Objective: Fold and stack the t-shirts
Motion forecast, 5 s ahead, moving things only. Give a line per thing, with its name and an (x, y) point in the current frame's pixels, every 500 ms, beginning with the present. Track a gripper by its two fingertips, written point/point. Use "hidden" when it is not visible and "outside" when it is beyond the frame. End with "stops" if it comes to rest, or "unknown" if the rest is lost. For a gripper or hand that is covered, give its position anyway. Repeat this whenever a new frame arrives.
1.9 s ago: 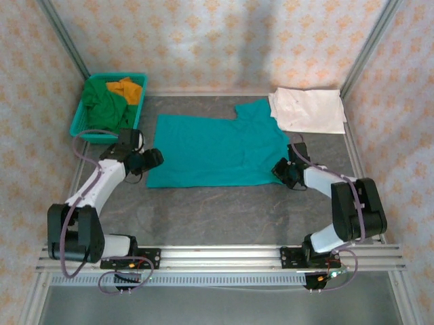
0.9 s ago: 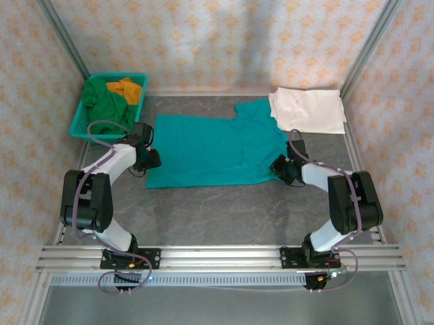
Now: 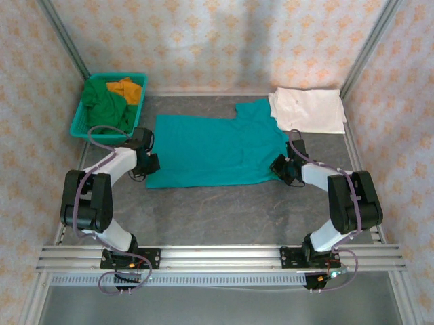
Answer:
robot's left gripper: (150, 170)/(150, 170) (148, 171)/(154, 169) (150, 167)/(150, 167) (146, 164)/(155, 162) (152, 167)/(153, 167) (148, 160)/(148, 160) (150, 157)/(150, 157) (152, 157)/(152, 157) (153, 156)/(153, 156) (152, 154)/(152, 154) (152, 148)/(152, 148)
robot's right gripper: (273, 168)/(275, 170) (273, 168)/(275, 170) (273, 168)/(275, 170) (273, 168)/(275, 170) (273, 167)/(275, 170) (273, 167)/(276, 169) (274, 144)/(279, 149) (268, 143)/(275, 149) (268, 148)/(269, 149) (271, 137)/(271, 137) (272, 134)/(272, 134)

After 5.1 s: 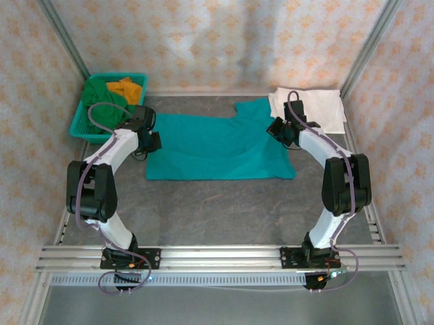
teal t-shirt: (222, 144) (222, 142) (222, 142) (221, 143) (222, 151) (222, 154) stops
robot's left gripper: (151, 147)/(151, 147) (151, 145)/(152, 145) (146, 150)/(156, 149) (157, 172)/(164, 170) (154, 182)/(162, 179) (160, 164)/(168, 161) (160, 163)/(168, 160) (160, 161)/(168, 159) (159, 160)/(167, 158) (156, 125)/(168, 123) (157, 128)/(171, 125)
robot's right gripper: (273, 132)/(273, 132) (274, 125)/(274, 125) (272, 134)/(278, 138) (268, 168)/(273, 172) (272, 175)/(278, 179) (256, 127)/(264, 129) (257, 146)/(261, 147) (260, 145)/(260, 145) (258, 139)/(259, 139) (262, 104)/(269, 107) (259, 104)/(269, 107)

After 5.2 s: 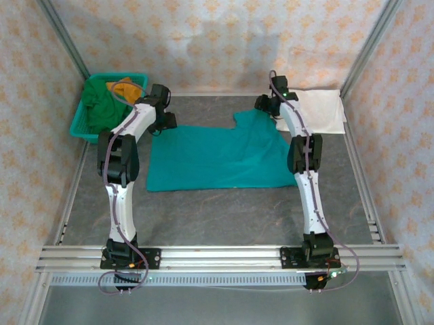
robot's left gripper: (157, 128)/(171, 126) (155, 129)/(169, 126) (154, 126)/(168, 123) (152, 128)/(166, 125) (150, 123)/(162, 120) (152, 128)/(162, 126) (156, 127)/(157, 127) (158, 128)/(158, 128) (152, 126)/(152, 126) (149, 130)/(149, 130) (146, 141)/(146, 141)
robot's right gripper: (258, 106)/(267, 109) (259, 106)/(263, 108) (260, 109)/(260, 109) (262, 98)/(262, 98) (263, 101)/(263, 101) (272, 91)/(272, 91) (273, 96)/(273, 96) (273, 101)/(273, 101) (276, 103)/(276, 103) (278, 105)/(278, 105) (281, 118)/(281, 118)

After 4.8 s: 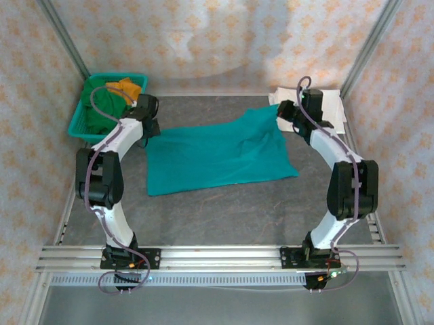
teal t-shirt: (222, 153) (221, 159) (221, 165) stops
robot's left gripper: (145, 131)/(145, 131) (146, 142)/(146, 142) (141, 157)/(148, 156) (151, 148)/(159, 147) (157, 153)/(166, 152) (157, 166)/(170, 165) (157, 166)/(169, 165) (156, 165)/(168, 163) (150, 160)/(164, 157) (155, 159)/(169, 157) (155, 160)/(169, 158)
robot's right gripper: (281, 106)/(281, 106) (283, 119)/(283, 119) (284, 138)/(288, 140) (275, 138)/(280, 141) (252, 137)/(261, 140) (255, 141)/(255, 141) (260, 155)/(260, 155) (256, 154)/(263, 157) (257, 155)/(262, 157) (265, 157)/(271, 160) (267, 163)/(267, 163)

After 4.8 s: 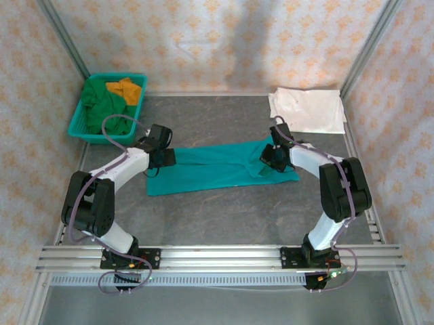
robot's left gripper: (155, 160)/(169, 158) (155, 161)/(169, 159) (157, 161)/(171, 159) (149, 157)/(163, 153) (151, 147)/(167, 144) (149, 150)/(158, 148) (152, 150)/(152, 150) (146, 145)/(153, 144) (155, 155)/(155, 155) (152, 145)/(152, 145) (148, 157)/(148, 157)
robot's right gripper: (266, 161)/(267, 161) (271, 167)/(271, 167) (272, 168)/(276, 171) (269, 150)/(271, 151) (263, 154)/(265, 155) stops

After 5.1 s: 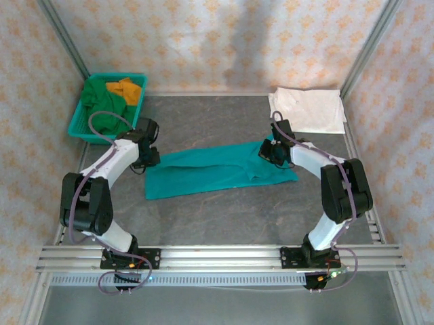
teal t-shirt: (222, 169) (222, 169) (218, 170) (214, 171) (213, 171) (212, 172) (213, 172) (214, 174) (214, 176) (215, 169) (217, 158)
robot's left gripper: (145, 163)/(149, 162) (148, 152)/(154, 151) (153, 168)/(158, 167) (169, 198)/(172, 198) (184, 182)/(185, 182) (192, 177)/(192, 177) (191, 190)/(191, 190) (194, 189)/(198, 188) (183, 173)/(194, 171) (174, 168)/(185, 165) (177, 152)/(189, 149)
robot's right gripper: (262, 154)/(264, 155) (264, 151)/(267, 152) (262, 152)/(264, 154) (236, 130)/(238, 131) (242, 119)/(245, 120) (234, 125)/(236, 126) (223, 119)/(224, 120) (225, 118)/(226, 119) (233, 130)/(234, 131) (227, 121)/(227, 122) (224, 113)/(228, 115)

